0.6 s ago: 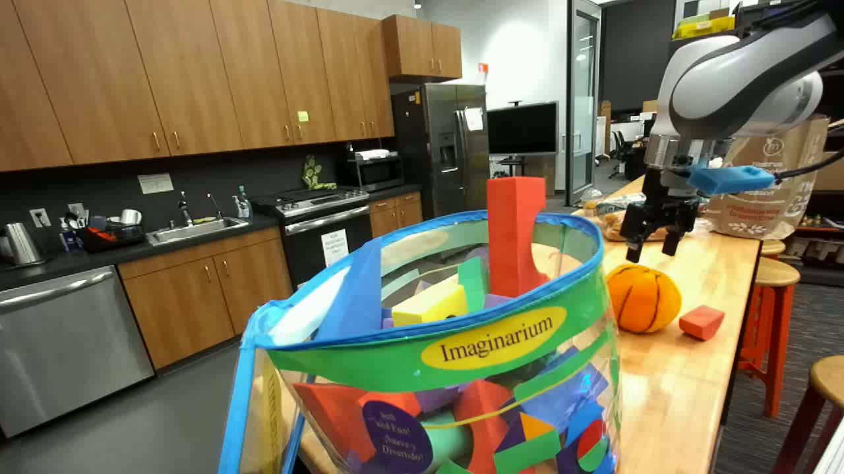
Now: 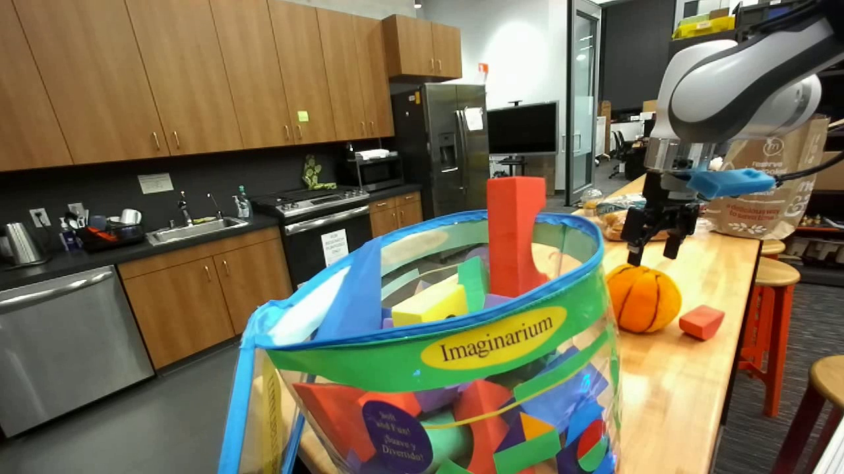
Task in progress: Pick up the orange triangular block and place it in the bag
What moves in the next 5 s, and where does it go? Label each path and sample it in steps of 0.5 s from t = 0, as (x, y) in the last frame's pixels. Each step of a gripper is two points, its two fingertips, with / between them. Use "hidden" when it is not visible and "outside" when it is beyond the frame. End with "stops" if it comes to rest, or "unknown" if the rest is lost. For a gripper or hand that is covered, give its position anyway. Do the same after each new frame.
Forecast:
gripper: (667, 260)/(634, 267) (667, 260)/(634, 267) (667, 260)/(634, 267) (667, 260)/(634, 267) (664, 255)/(631, 262) (641, 211)/(613, 223) (592, 206)/(571, 220) (572, 236)/(552, 249) (566, 257)/(546, 270) (575, 274)/(554, 287) (571, 276)/(550, 289)

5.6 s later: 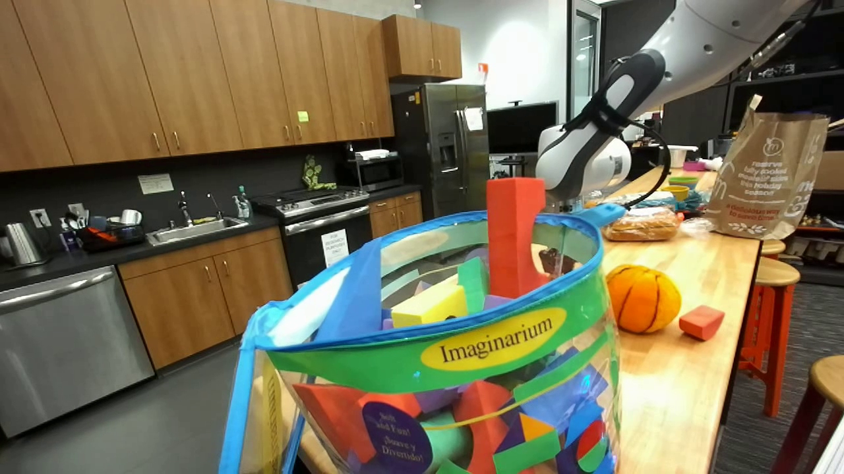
orange triangular block: hidden hidden hidden (548, 155) (495, 107) (442, 83) (422, 82) (425, 82) (433, 79) (442, 76) (439, 95)
gripper: (567, 283)/(559, 289) (570, 281)/(561, 287) (574, 231)/(567, 238) (565, 146)/(559, 153) (511, 96)/(507, 106) (456, 69)/(453, 82) (428, 72)/(428, 87) (445, 79)/(444, 93) (454, 69)/(457, 81) (457, 60)/(469, 70) (453, 86)/(477, 95)

